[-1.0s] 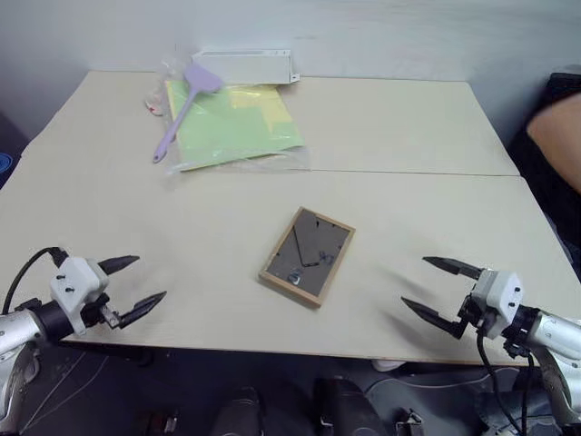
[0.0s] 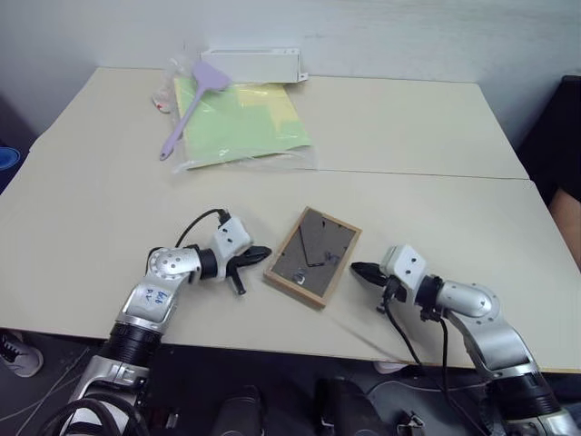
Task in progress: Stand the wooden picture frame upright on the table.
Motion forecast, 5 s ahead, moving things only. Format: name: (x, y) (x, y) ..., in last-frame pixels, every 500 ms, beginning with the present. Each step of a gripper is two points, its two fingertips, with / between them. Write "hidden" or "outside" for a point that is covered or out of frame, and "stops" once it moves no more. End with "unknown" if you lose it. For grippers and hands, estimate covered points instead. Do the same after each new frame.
wooden picture frame: (313, 257) (315, 260) (315, 260) (320, 260) (316, 252) (300, 232) (307, 238) (313, 245) (307, 241) stops
left gripper: (271, 250)/(271, 253) (280, 271)/(280, 273) (280, 275)/(277, 277) (304, 272)/(294, 276) (314, 273)/(307, 280) (292, 264)/(287, 268) (295, 260)/(290, 264) (299, 256)/(292, 261) (291, 247)/(286, 253) (290, 245)/(285, 252) (280, 232)/(273, 243)
right gripper: (351, 264)/(350, 267) (350, 256)/(350, 260) (356, 274)/(355, 276) (352, 275)/(352, 278) (349, 272)/(349, 275) (350, 227)/(339, 256) (340, 230)/(327, 269) (330, 233)/(316, 282) (334, 222)/(322, 268) (337, 224)/(325, 264) (339, 226)/(336, 245)

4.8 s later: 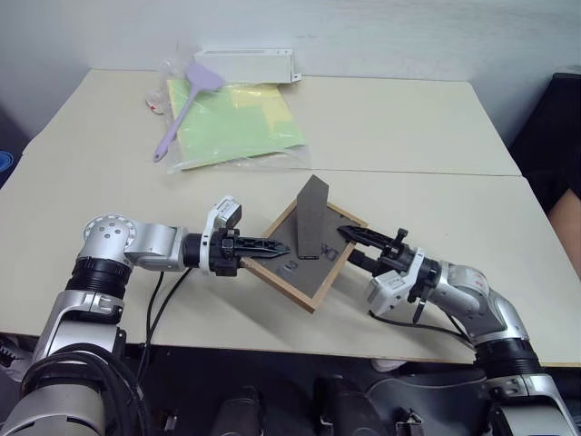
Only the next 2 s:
wooden picture frame: (306, 250) (308, 238) (363, 175) (364, 190) (364, 205)
left gripper: (290, 250)/(285, 256) (263, 205)/(255, 224) (214, 190)/(234, 221) (223, 202)/(241, 235) (231, 213)/(248, 249)
right gripper: (337, 229)/(334, 249) (341, 221)/(338, 239) (365, 210)/(350, 219) (363, 224)/(348, 232) (361, 238)/(346, 244)

